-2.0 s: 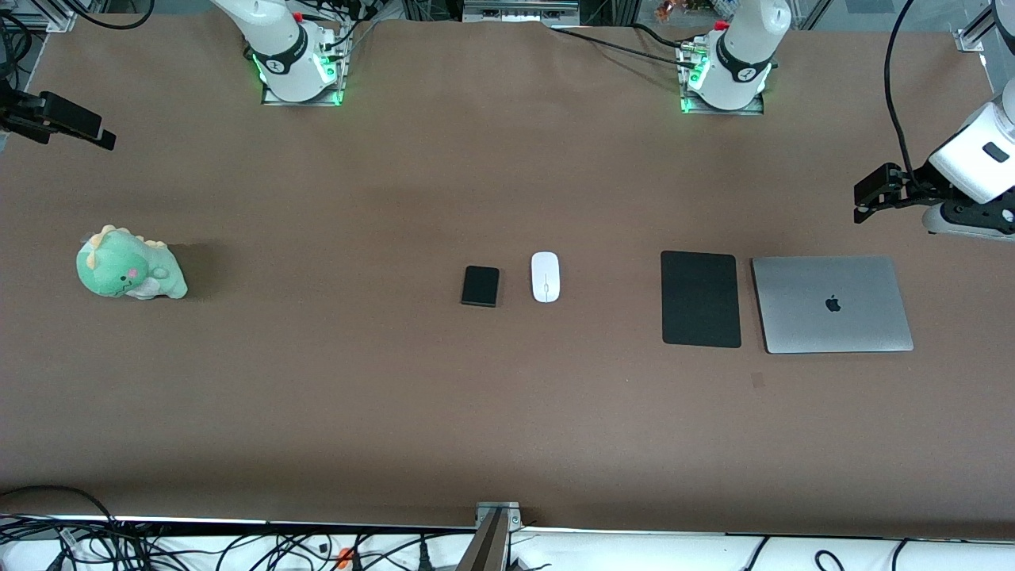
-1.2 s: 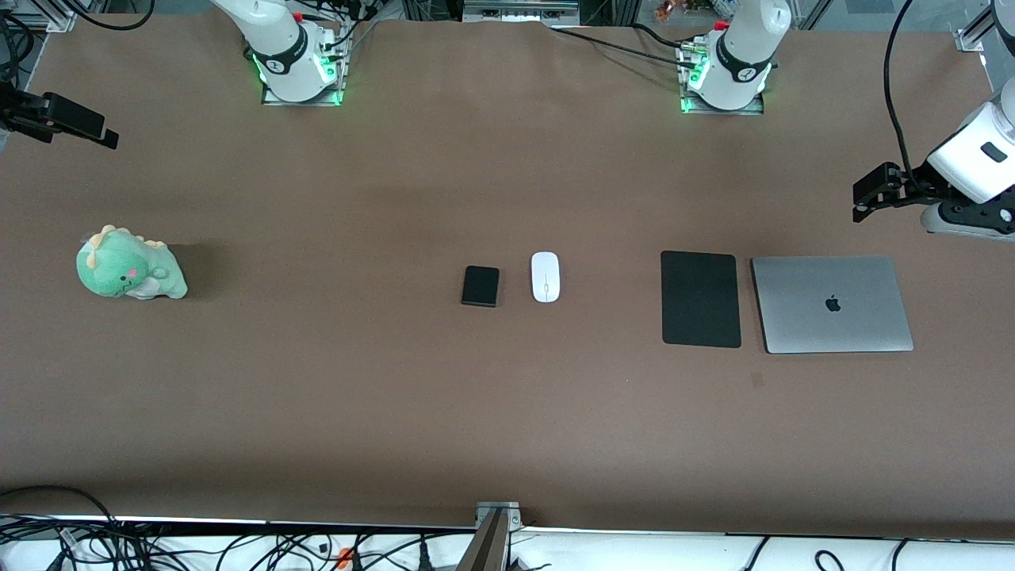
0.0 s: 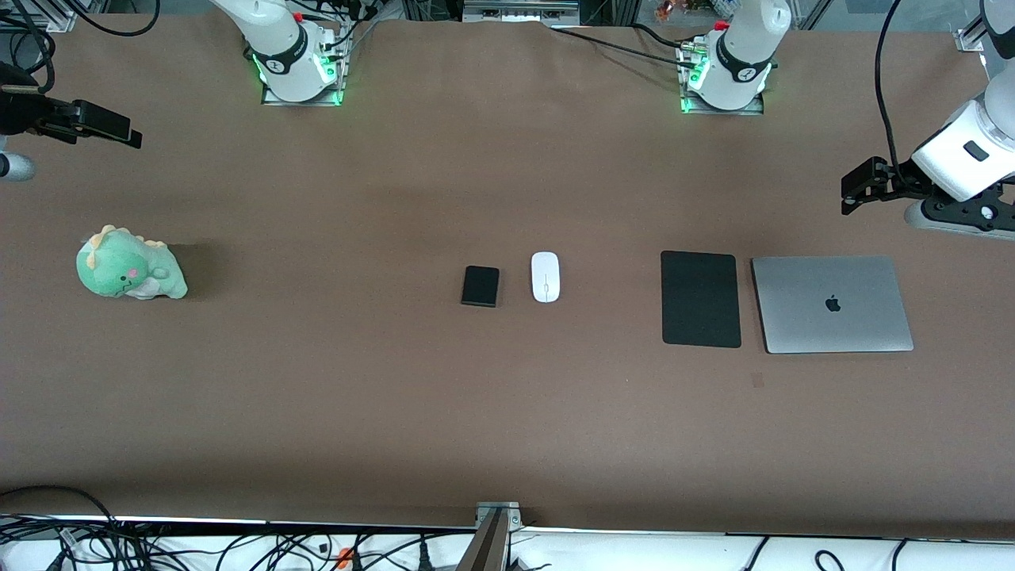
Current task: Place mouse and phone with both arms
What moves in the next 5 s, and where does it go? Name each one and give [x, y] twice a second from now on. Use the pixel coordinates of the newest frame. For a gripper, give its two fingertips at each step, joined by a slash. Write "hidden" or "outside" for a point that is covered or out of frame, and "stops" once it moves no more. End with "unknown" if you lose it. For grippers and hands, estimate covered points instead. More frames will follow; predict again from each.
robot's left gripper: [846, 209]/[913, 218] [819, 196]/[883, 208] [682, 224]/[733, 242] [564, 251]/[611, 255] [532, 274]/[574, 273] [523, 279]/[563, 278] [529, 282]/[561, 281] [568, 286]/[596, 286] [677, 307]/[707, 312] [690, 315]/[717, 319] [685, 313]/[727, 320]
robot's right gripper: [79, 138]/[138, 142] [103, 150]/[161, 153] [137, 172]/[192, 174] [183, 214]/[236, 215] [266, 261]/[313, 266] [293, 276]/[339, 283] [297, 278]/[342, 286] [326, 278]/[373, 285] [379, 281]/[426, 282] [421, 293]/[464, 301] [455, 293]/[496, 299]

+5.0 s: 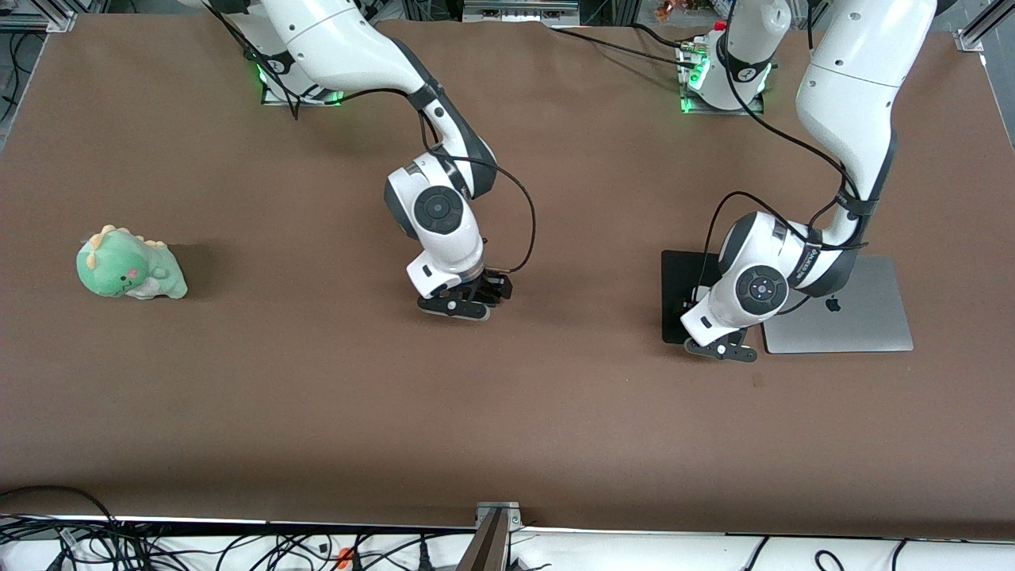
small black phone: [481, 285] hidden hidden hidden hidden hidden hidden [308, 309] [257, 291] [228, 281] [229, 282]
robot's left gripper: [686, 313]/[727, 320] [702, 307]/[752, 315] [756, 273]/[818, 277] [836, 245]/[901, 252] [854, 207]/[923, 211] [841, 204]/[909, 207] [846, 206]/[913, 209] [845, 206]/[913, 209] [844, 206]/[912, 209] [843, 206]/[911, 209] [838, 209]/[904, 213]
robot's right gripper: [455, 293]/[496, 300] [458, 294]/[499, 298] [463, 295]/[503, 297] [458, 298]/[499, 299] [462, 298]/[496, 299] [439, 300]/[473, 299] [367, 324]/[404, 318] [297, 331]/[333, 325] [239, 308]/[274, 303] [204, 292]/[239, 289] [204, 292]/[238, 292]

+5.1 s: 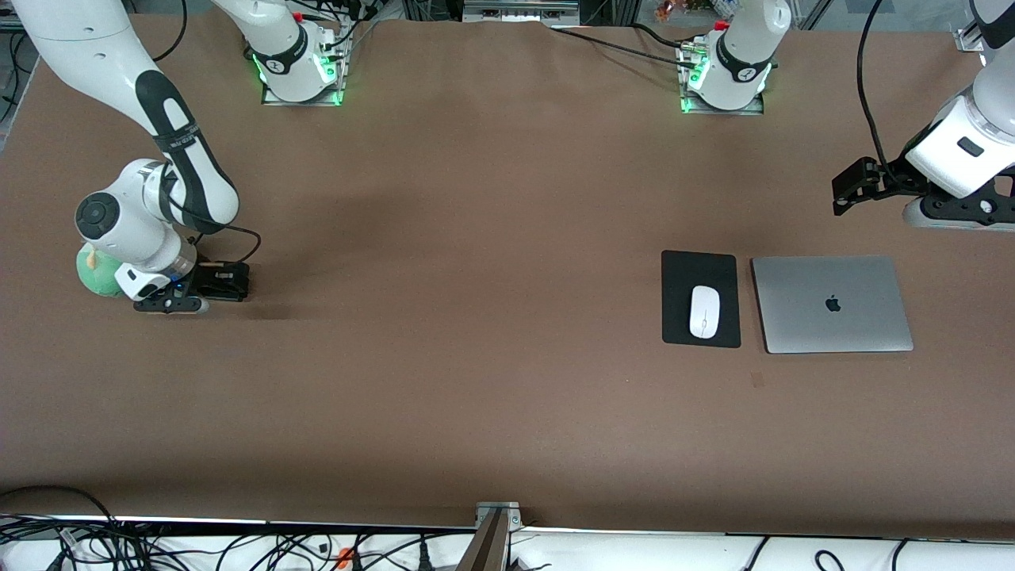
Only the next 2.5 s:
robot's right gripper: [208, 293]/[241, 293] [208, 300]/[247, 298] [174, 300]/[217, 295] [114, 247]/[164, 240] [61, 172]/[122, 169] [40, 140]/[105, 139]

